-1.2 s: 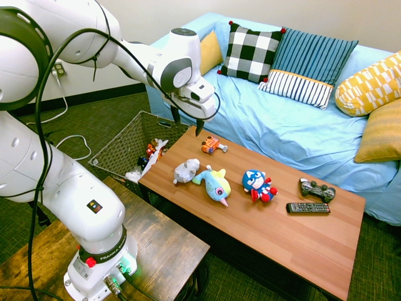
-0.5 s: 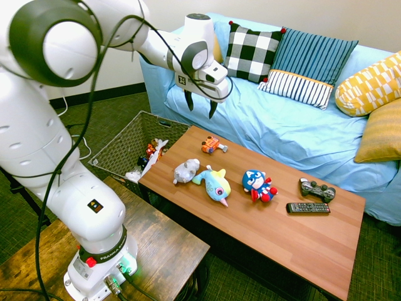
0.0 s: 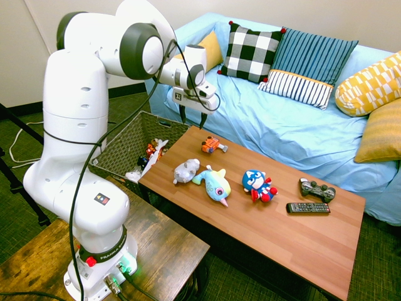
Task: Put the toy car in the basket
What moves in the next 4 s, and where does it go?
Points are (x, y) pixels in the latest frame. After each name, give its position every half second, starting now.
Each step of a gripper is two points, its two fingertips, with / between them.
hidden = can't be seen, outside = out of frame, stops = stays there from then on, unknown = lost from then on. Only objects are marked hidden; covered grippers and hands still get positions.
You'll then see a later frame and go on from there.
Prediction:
orange toy car: (213, 145) (213, 145) (213, 145) (213, 145) (213, 145) (201, 112) (174, 73) (140, 67) (147, 90)
gripper: (201, 128)/(187, 123) (207, 140)/(193, 135) (214, 147)/(201, 141) (217, 147)/(204, 142) (215, 146)/(205, 142) (218, 135)/(210, 132) (181, 69)/(171, 70) (146, 57)/(135, 61) (145, 55)/(132, 59)

